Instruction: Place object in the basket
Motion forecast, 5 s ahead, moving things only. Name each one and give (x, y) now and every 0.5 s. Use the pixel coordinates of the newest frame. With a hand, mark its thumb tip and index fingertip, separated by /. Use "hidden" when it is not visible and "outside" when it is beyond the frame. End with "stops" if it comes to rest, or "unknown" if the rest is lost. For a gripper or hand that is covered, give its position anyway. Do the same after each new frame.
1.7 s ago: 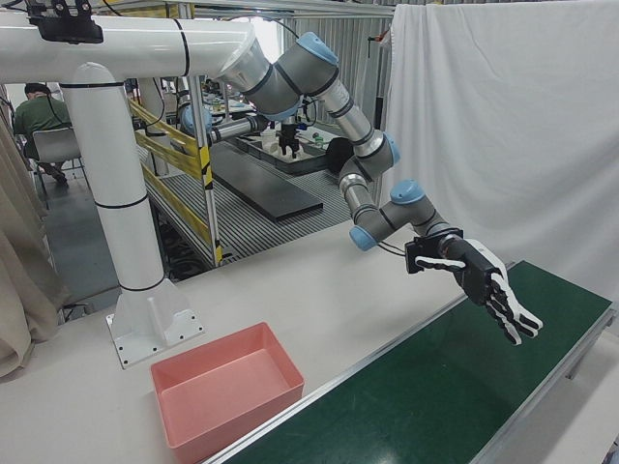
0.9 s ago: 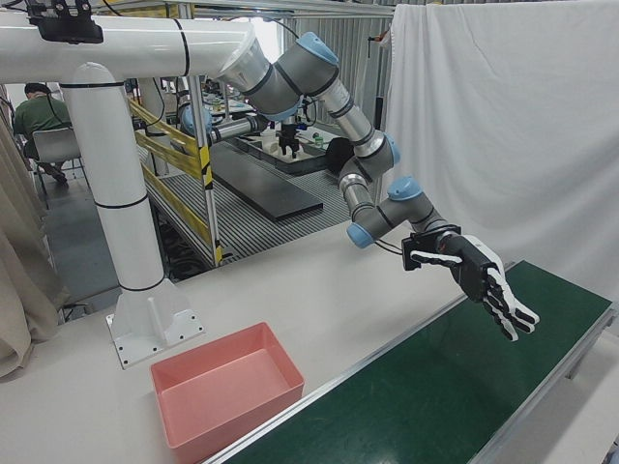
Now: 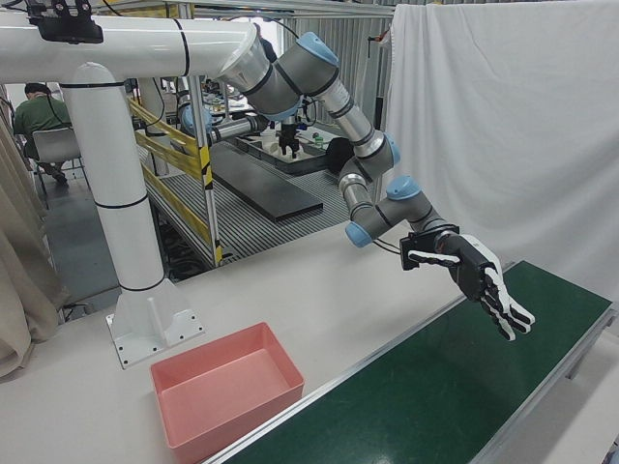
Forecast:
five-fingered robot hand: (408, 254)/(533, 321) (406, 257)/(530, 325) (405, 259)/(528, 328) (403, 259)/(527, 328) (403, 259)/(525, 329) (402, 263)/(525, 329) (401, 268)/(525, 330) (402, 268)/(526, 330) (402, 269)/(525, 333) (399, 274)/(521, 340) (397, 278)/(516, 347)

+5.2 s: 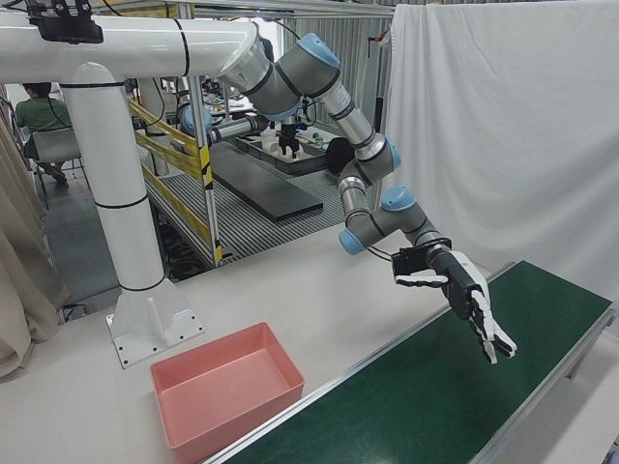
clear plastic bottle with red cap: hidden hidden hidden hidden hidden hidden hidden hidden (252, 462) (273, 462) (293, 460)
five-fingered robot hand: (396, 280)/(515, 350) (395, 282)/(513, 352) (395, 284)/(512, 353) (394, 286)/(511, 355) (394, 287)/(511, 356) (393, 287)/(511, 358) (391, 289)/(511, 361) (385, 296)/(511, 367) (380, 302)/(512, 373) (366, 314)/(496, 390) (356, 323)/(485, 402)

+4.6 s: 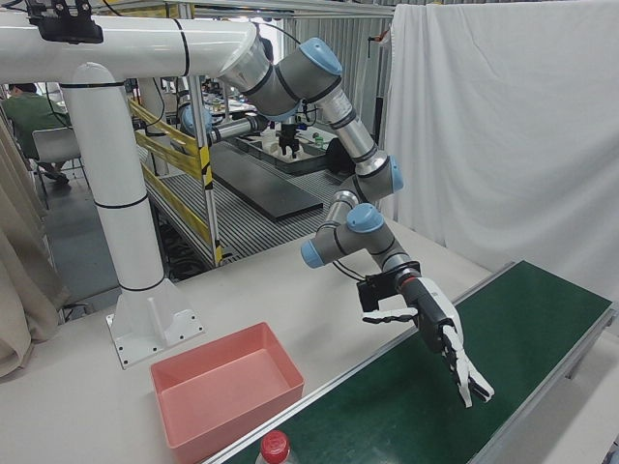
clear plastic bottle with red cap: (278, 462) (296, 459) (315, 454) (334, 449) (349, 438) (364, 426) (376, 417) (386, 408) (379, 388) (361, 362) (319, 348)
five-fingered robot hand: (363, 317)/(492, 393) (355, 325)/(483, 404) (348, 332)/(475, 416) (340, 340)/(466, 427) (337, 352)/(465, 442) (335, 364)/(464, 458) (341, 379)/(438, 447) (351, 395)/(396, 421) (347, 387)/(368, 395) (333, 363)/(349, 370) (295, 347)/(305, 357)

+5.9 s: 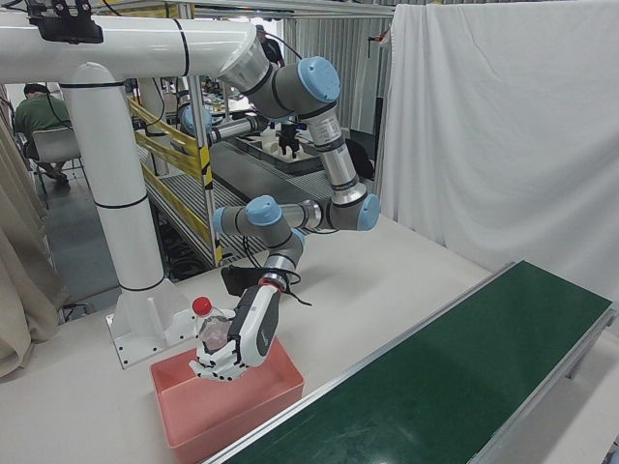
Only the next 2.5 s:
clear plastic bottle with red cap: (217, 338) (222, 343) (233, 357) (245, 375) (250, 381) (250, 381)
five-fingered robot hand: (198, 329)/(197, 352) (203, 334)/(199, 366) (215, 308)/(215, 355) (230, 271)/(237, 333) (239, 251)/(249, 316) (242, 244)/(253, 307)

